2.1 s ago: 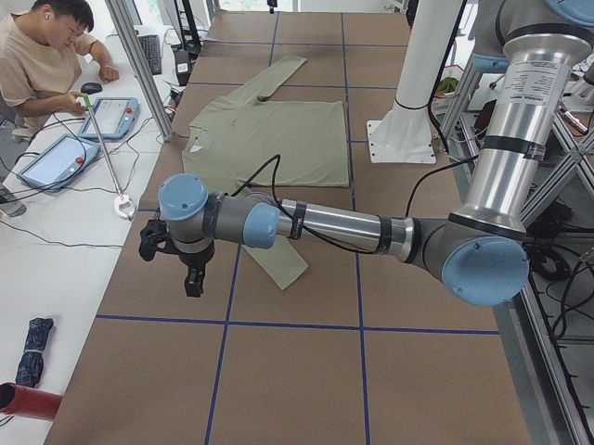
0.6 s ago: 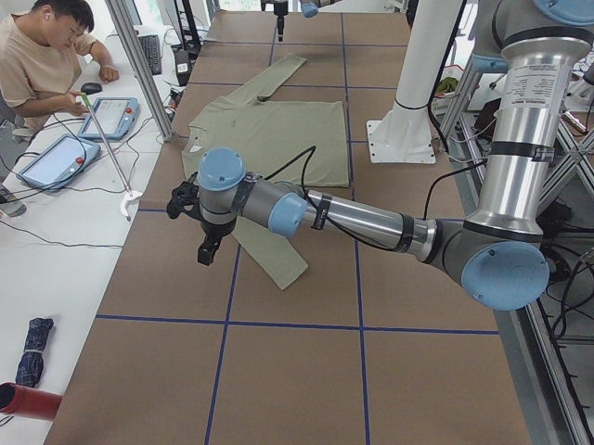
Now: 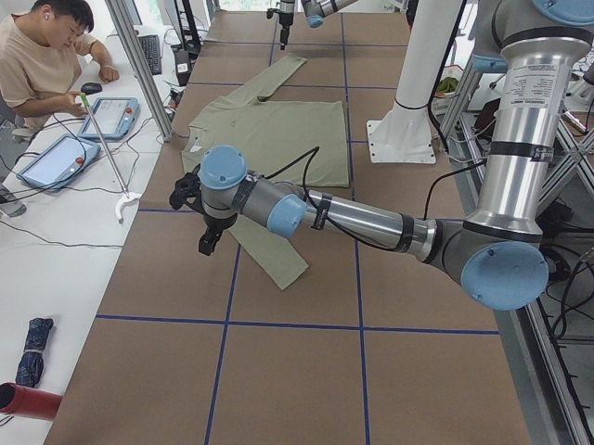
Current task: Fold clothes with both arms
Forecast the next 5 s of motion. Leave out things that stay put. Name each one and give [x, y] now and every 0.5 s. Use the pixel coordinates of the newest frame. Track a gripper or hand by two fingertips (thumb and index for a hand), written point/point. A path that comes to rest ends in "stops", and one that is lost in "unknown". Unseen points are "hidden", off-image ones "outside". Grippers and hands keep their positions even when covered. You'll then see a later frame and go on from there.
robot's left gripper: [210, 249]/[227, 221] [212, 246]/[228, 218] [212, 247]/[229, 219] [212, 247]/[229, 219] [212, 247]/[229, 219] [211, 245]/[228, 217] [211, 241]/[229, 214] [211, 241]/[229, 214] [211, 243]/[229, 215] [211, 240]/[228, 213] [225, 244]/[238, 217]
robot's right gripper: [283, 51]/[285, 46] [286, 53]/[289, 50] [287, 54]/[290, 51] [288, 56]/[291, 52] [290, 56]/[291, 55] [289, 55]/[289, 55] [276, 73]/[276, 73] [248, 105]/[248, 105] [246, 137]/[246, 137] [252, 151]/[253, 151] [249, 157]/[256, 154]

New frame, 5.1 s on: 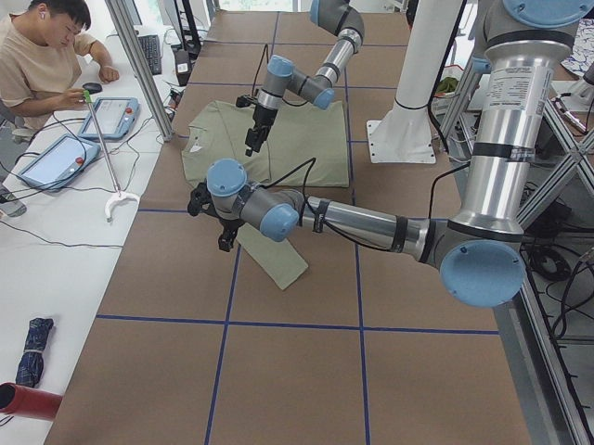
olive green long-sleeve shirt: [259, 168] [259, 168] [259, 168] [259, 168] [259, 168] [259, 168] [259, 168] [259, 168] [259, 163] [258, 158] [260, 153]
hand on the left: [84, 90]/[86, 101] [83, 89]/[84, 100] [81, 89]/[82, 99] [79, 87]/[80, 96] [75, 75]/[79, 83] [72, 59]/[81, 63] [75, 61]/[83, 65] stops
robot's left gripper: [229, 245]/[241, 219] [253, 267]/[258, 241] [262, 293]/[267, 269] [269, 294]/[273, 272] [279, 297]/[283, 276] [279, 295]/[284, 275] [280, 293]/[284, 275] [281, 291]/[285, 275] [285, 275]/[285, 274] [285, 221]/[285, 221] [253, 140]/[253, 139]
robot's right gripper: [248, 156]/[255, 152] [243, 128]/[254, 126] [245, 113]/[256, 111] [248, 111]/[258, 110] [249, 111]/[259, 110] [249, 111]/[259, 110] [250, 111]/[260, 109] [250, 111]/[260, 109] [251, 111]/[261, 109] [255, 104]/[265, 103] [249, 83]/[258, 82]

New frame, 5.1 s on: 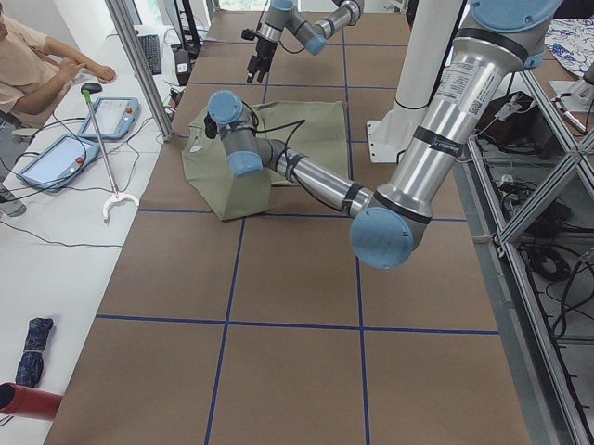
robot's left gripper: [249, 130]/[249, 129] [228, 104]/[228, 103] [242, 95]/[242, 94] [253, 94]/[253, 93] [257, 89]/[257, 86] [249, 96]/[248, 79] [244, 130]/[246, 111] [248, 154]/[251, 134] [251, 161]/[255, 141] stops
robot's right gripper: [247, 78]/[257, 77] [245, 64]/[253, 61] [247, 59]/[254, 55] [248, 52]/[254, 48] [248, 51]/[254, 47] [248, 54]/[255, 50] [261, 71]/[270, 68] [295, 92]/[306, 89] [322, 104]/[332, 99] [332, 104]/[342, 98] [335, 104]/[344, 98]

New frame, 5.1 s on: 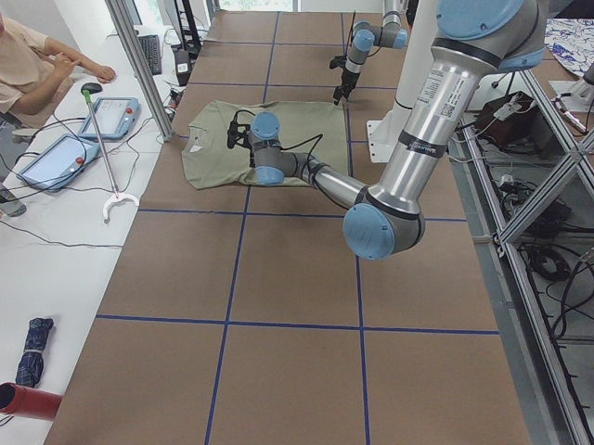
hand on the left: [71, 57]/[80, 62] [70, 56]/[80, 62] [70, 56]/[80, 61] [70, 56]/[80, 60] [58, 50]/[61, 55] [46, 45]/[42, 51] [34, 39]/[22, 46] [20, 31]/[8, 37] [16, 41]/[12, 46] [14, 55]/[18, 58] [12, 68]/[25, 70]
hand on the right: [97, 76]/[104, 83] [97, 76]/[104, 83] [97, 77]/[104, 83] [97, 77]/[104, 83] [82, 65]/[83, 68] [65, 52]/[61, 53] [49, 39]/[40, 37] [47, 32]/[34, 35] [40, 41]/[28, 46] [32, 53]/[21, 60] [24, 65]/[14, 74]
robot's left gripper: [252, 162]/[255, 142] [252, 162]/[255, 142] [252, 162]/[255, 142] [253, 164]/[255, 144] [274, 172]/[272, 153] [313, 173]/[307, 155] [339, 186]/[332, 170] [345, 188]/[338, 173] [347, 188]/[341, 177] [346, 182]/[346, 182] [357, 173]/[357, 172]
robot's right gripper: [335, 104]/[345, 98] [337, 105]/[345, 99] [340, 103]/[342, 102] [341, 101]/[341, 101] [343, 96]/[343, 96] [343, 96]/[343, 96] [343, 96]/[343, 96] [343, 96]/[344, 96] [343, 96]/[344, 96] [343, 96]/[344, 96] [350, 90]/[350, 90]

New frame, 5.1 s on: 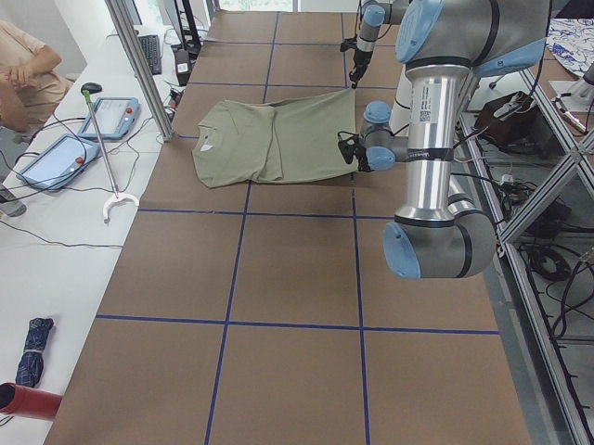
olive green long-sleeve shirt: [275, 140] [282, 138] [272, 139] [260, 141] [251, 142] stops
hand on the left: [11, 70]/[26, 72] [14, 74]/[33, 78] [14, 72]/[31, 76] [13, 69]/[29, 74] [16, 67]/[30, 73] [23, 66]/[36, 73] [24, 70]/[37, 81] [21, 78]/[34, 92] [27, 68]/[40, 78] [29, 64]/[40, 73] [25, 66]/[35, 77]
hand on the right: [22, 67]/[13, 76] [14, 70]/[5, 77] [15, 68]/[8, 75] [17, 65]/[12, 73] [21, 63]/[18, 72] [25, 62]/[27, 72] [27, 67]/[26, 77] [26, 75]/[19, 84] [29, 67]/[23, 78] [30, 64]/[27, 76] [30, 66]/[30, 80]
robot's left gripper: [359, 171]/[359, 170] [371, 161]/[370, 161] [344, 153]/[344, 152] [280, 152]/[280, 151] [239, 160]/[239, 160] [222, 167]/[222, 167] [218, 177]/[218, 176] [217, 179]/[217, 179] [218, 184]/[217, 177] stops
robot's right gripper: [352, 89]/[353, 89] [356, 82]/[356, 82] [332, 79]/[332, 79] [285, 80]/[285, 80] [247, 77]/[247, 77] [232, 87]/[232, 87] [228, 92]/[229, 92] [228, 94]/[228, 94] [226, 94]/[231, 91] [257, 91]/[264, 88] [278, 93]/[287, 90]

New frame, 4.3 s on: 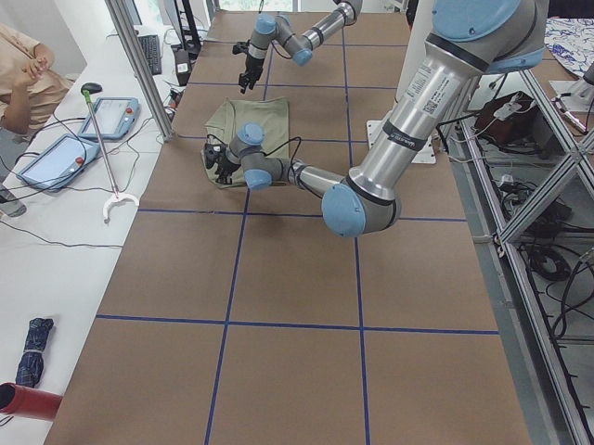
olive green long-sleeve shirt: [248, 142] [248, 142] [248, 142] [248, 142] [248, 142] [248, 142] [252, 140] [272, 132] [291, 125] [310, 122] [312, 122]
hand on the left: [31, 63]/[43, 70] [27, 65]/[37, 75] [24, 66]/[33, 77] [31, 60]/[41, 59] [32, 59]/[43, 57] [30, 59]/[43, 62] [27, 59]/[42, 65] [24, 56]/[39, 62] [22, 54]/[37, 59] [21, 50]/[35, 56] [19, 58]/[34, 64]
hand on the right: [30, 63]/[25, 74] [30, 65]/[28, 78] [32, 65]/[33, 79] [49, 44]/[58, 42] [47, 48]/[57, 48] [37, 62]/[46, 72] [29, 70]/[35, 87] [26, 59]/[24, 71] [23, 50]/[16, 59] [22, 47]/[14, 53] [22, 52]/[16, 59]
robot's left gripper: [218, 183]/[217, 175] [218, 180]/[217, 173] [218, 181]/[217, 173] [218, 182]/[217, 175] [219, 185]/[218, 177] [219, 186]/[218, 179] [219, 182]/[219, 174] [237, 163]/[237, 155] [261, 152]/[259, 143] [275, 146]/[273, 136] [277, 146]/[275, 135]
robot's right gripper: [239, 94]/[246, 90] [270, 90]/[279, 87] [281, 97]/[290, 94] [282, 99]/[290, 96] [282, 99]/[288, 97] [284, 98]/[284, 98] [284, 94]/[284, 94] [316, 86]/[317, 85] [362, 89]/[362, 89] [372, 90]/[377, 86] [333, 80]/[344, 77]

